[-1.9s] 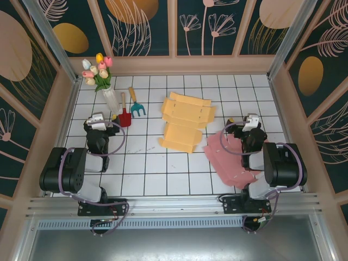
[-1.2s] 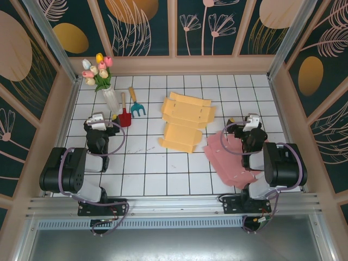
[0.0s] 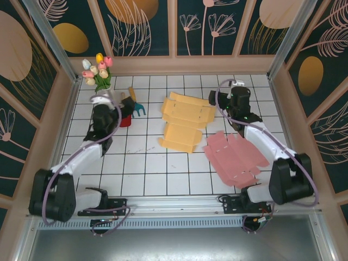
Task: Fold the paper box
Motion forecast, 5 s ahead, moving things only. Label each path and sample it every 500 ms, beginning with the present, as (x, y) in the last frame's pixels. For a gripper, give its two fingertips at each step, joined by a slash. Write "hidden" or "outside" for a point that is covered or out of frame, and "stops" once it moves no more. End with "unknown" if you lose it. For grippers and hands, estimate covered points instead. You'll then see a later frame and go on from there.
yellow paper box: (186, 121) (186, 121) (185, 121) (180, 125) (175, 128) (174, 134) (173, 135) (173, 135) (173, 135) (172, 136) (171, 132)
robot's left gripper: (112, 103)/(129, 98) (148, 102)/(164, 102) (158, 102)/(168, 104) (162, 106)/(163, 106) (149, 114)/(149, 114) (145, 120)/(146, 120) (145, 120)/(146, 120) (145, 120)/(146, 121) (145, 121)/(145, 121) (144, 121)/(144, 121) (133, 117)/(138, 118)
robot's right gripper: (214, 92)/(233, 95) (201, 101)/(219, 102) (201, 104)/(217, 104) (199, 105)/(214, 104) (179, 97)/(186, 90) (182, 111)/(182, 105) (184, 112)/(184, 106) (186, 110)/(186, 102) (185, 112)/(185, 106) (185, 111)/(185, 108) (186, 109)/(186, 108)

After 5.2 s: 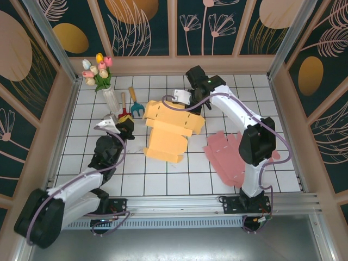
yellow paper box: (171, 129) (176, 137) (177, 140) (177, 139) (178, 136) (179, 138) (180, 138) (179, 138) (180, 139) (181, 141) (183, 145)
robot's left gripper: (128, 116)/(130, 116) (153, 120)/(153, 120) (155, 120)/(155, 120) (152, 115)/(153, 115) (151, 116)/(152, 116) (157, 116)/(157, 116) (165, 118)/(166, 118) (165, 123)/(165, 123) (162, 125)/(162, 125) (154, 124)/(155, 124) (159, 129)/(159, 129)
robot's right gripper: (187, 108)/(188, 108) (192, 116)/(192, 116) (193, 120)/(193, 120) (191, 120)/(191, 120) (194, 117)/(194, 117) stops

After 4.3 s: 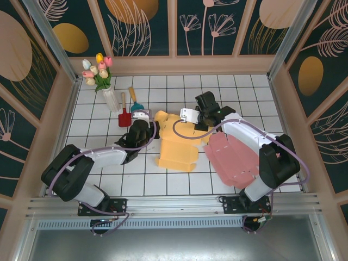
yellow paper box: (180, 140) (182, 143) (184, 147) (182, 148) (177, 148) stops
robot's left gripper: (157, 122)/(157, 122) (155, 128)/(156, 128) (160, 129)/(160, 129) (135, 135)/(138, 135) (129, 138)/(134, 137) (137, 142)/(142, 143) (144, 143)/(148, 144) (148, 145)/(152, 147) (158, 144)/(161, 146) (159, 144)/(161, 145) (143, 144)/(148, 144)
robot's right gripper: (195, 119)/(195, 119) (195, 119)/(195, 119) (193, 123)/(193, 123) (186, 121)/(186, 121) (178, 124)/(178, 124) (181, 129)/(181, 129) stops

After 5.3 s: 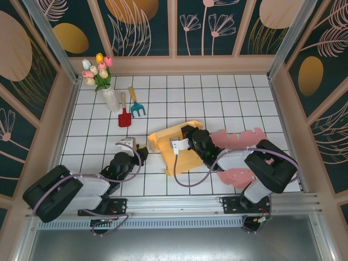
robot's left gripper: (139, 145)/(146, 146) (146, 142)/(152, 144) (156, 142)/(159, 143) (159, 138)/(164, 141) (157, 135)/(164, 136) (158, 133)/(159, 134) (154, 133)/(159, 133) (154, 137)/(158, 138) (152, 135)/(152, 135) (150, 135)/(157, 135) (146, 137)/(155, 138)

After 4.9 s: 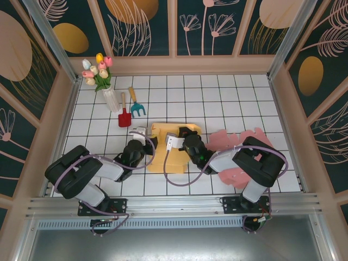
yellow paper box: (172, 147) (171, 147) (170, 146) (169, 146) (168, 146) (171, 146) (171, 146) (169, 146) (165, 146) (163, 143) (164, 143)
robot's left gripper: (147, 135)/(155, 136) (149, 139)/(158, 141) (153, 133)/(159, 134) (150, 132)/(151, 132) (146, 132)/(151, 132) (148, 128)/(154, 129) (154, 128)/(155, 128) (152, 128)/(153, 128) (146, 130)/(146, 130) (145, 127)/(145, 127) (147, 127)/(148, 127)
robot's right gripper: (180, 128)/(180, 128) (181, 128)/(181, 128) (181, 128)/(181, 128) (178, 128)/(178, 128) (178, 128)/(178, 128) (181, 129)/(181, 129) (181, 130)/(181, 130) (179, 130)/(179, 130) (178, 135)/(179, 130) (181, 111)/(189, 108) (176, 116)/(187, 115)

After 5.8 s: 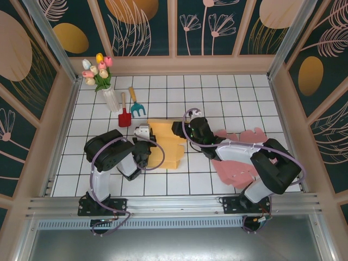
robot's right gripper: (175, 123)/(184, 124) (170, 124)/(179, 125) (172, 123)/(179, 125) (178, 129)/(186, 131) (182, 134)/(190, 136) (170, 136)/(179, 136) (166, 137)/(175, 136) (179, 129)/(189, 128) (207, 124)/(217, 126) (194, 130)/(204, 130) (185, 135)/(194, 134)

